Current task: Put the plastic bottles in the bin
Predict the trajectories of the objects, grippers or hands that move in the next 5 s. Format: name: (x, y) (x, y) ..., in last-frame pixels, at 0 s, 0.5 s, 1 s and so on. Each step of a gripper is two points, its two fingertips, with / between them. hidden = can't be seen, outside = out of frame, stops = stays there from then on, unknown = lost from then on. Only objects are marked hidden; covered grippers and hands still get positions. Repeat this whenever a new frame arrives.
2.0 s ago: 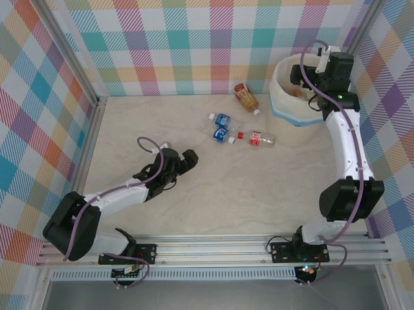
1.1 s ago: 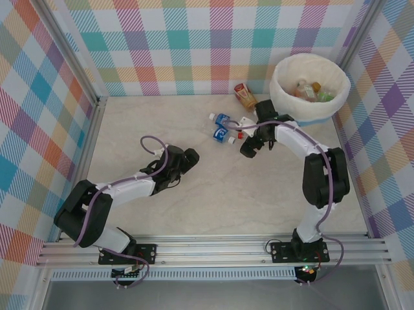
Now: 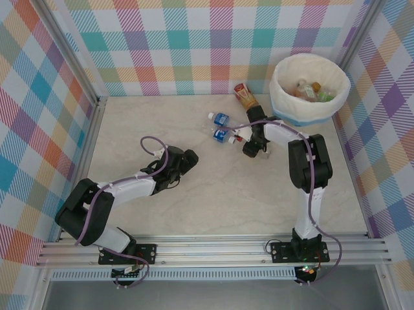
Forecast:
clear bottle with red cap and label: (254, 144) (254, 129) (279, 105) (320, 75) hidden hidden (321, 99) stops
robot's left gripper: (176, 170)/(192, 157) (180, 170)/(195, 157) (186, 169)/(201, 157) (191, 164)/(207, 152) (201, 158)/(218, 147) (200, 153)/(219, 142) (208, 146)/(227, 136) (201, 144)/(220, 134) (180, 154)/(199, 142) (177, 158)/(195, 146) (179, 159)/(196, 147)
robot's right gripper: (249, 152)/(255, 142) (249, 138)/(259, 129) (259, 107)/(272, 99) (307, 70)/(323, 71) (323, 72)/(343, 80) (314, 84)/(339, 93) (278, 117)/(296, 121) (242, 129)/(260, 128) (231, 109)/(249, 107) (236, 100)/(255, 98) (240, 103)/(258, 101)

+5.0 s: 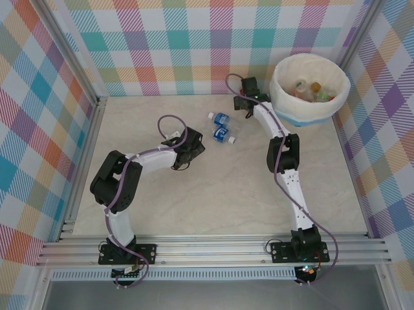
amber bottle with red and gold label: (248, 98) (249, 96) (245, 79) (314, 57) (308, 67) (302, 77) (298, 85) stops
clear bottle with blue label: (219, 134) (219, 134) (219, 134) (219, 134) (219, 134) (219, 134) (221, 131) (233, 115) (245, 100) (252, 90) hidden
robot's left gripper: (178, 159)/(196, 147) (180, 160)/(197, 147) (183, 160)/(200, 148) (190, 155)/(207, 143) (189, 157)/(206, 146) (189, 158)/(205, 146) (176, 164)/(192, 149) (175, 166)/(190, 151) stops
robot's right gripper: (240, 103)/(258, 101) (240, 112)/(251, 110) (238, 96)/(250, 94) (293, 75)/(308, 77) (275, 80)/(295, 82) (228, 112)/(243, 107) (212, 137)/(224, 128) (212, 142)/(220, 135) (221, 122)/(230, 114) (266, 96)/(280, 91) (306, 72)/(321, 73)

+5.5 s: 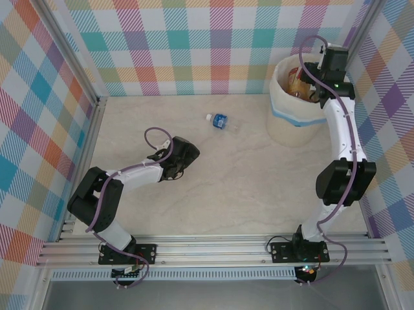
clear bottle with blue label: (223, 123) (223, 123) (223, 123) (221, 122) (219, 121) (227, 109) (245, 87) (263, 65) (324, 54) (327, 73) (332, 77)
robot's left gripper: (177, 166)/(192, 152) (176, 166)/(192, 151) (170, 166)/(185, 150) (158, 168)/(173, 152) (155, 170)/(170, 153) (157, 172)/(172, 155) (164, 167)/(179, 153) (189, 151)/(206, 144) (177, 155)/(195, 148) (118, 157)/(138, 143) (113, 165)/(136, 158)
robot's right gripper: (309, 69)/(328, 72) (287, 70)/(310, 72) (223, 107)/(239, 94) (219, 121)/(233, 108) (220, 136)/(232, 125) (221, 135)/(230, 128) (223, 119)/(233, 111) (257, 84)/(271, 80) (311, 71)/(327, 74) (314, 79)/(342, 84) (285, 150)/(306, 154)

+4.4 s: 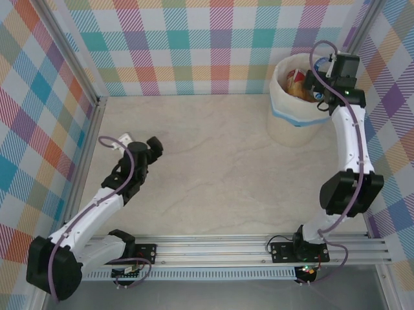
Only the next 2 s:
robot's left gripper: (134, 154)/(153, 141) (108, 166)/(131, 157) (129, 157)/(151, 154) (125, 158)/(147, 153) (125, 157)/(147, 153)
robot's right gripper: (313, 77)/(339, 82) (292, 136)/(315, 140) (277, 146)/(297, 148) (270, 159)/(291, 158) (273, 146)/(294, 146)

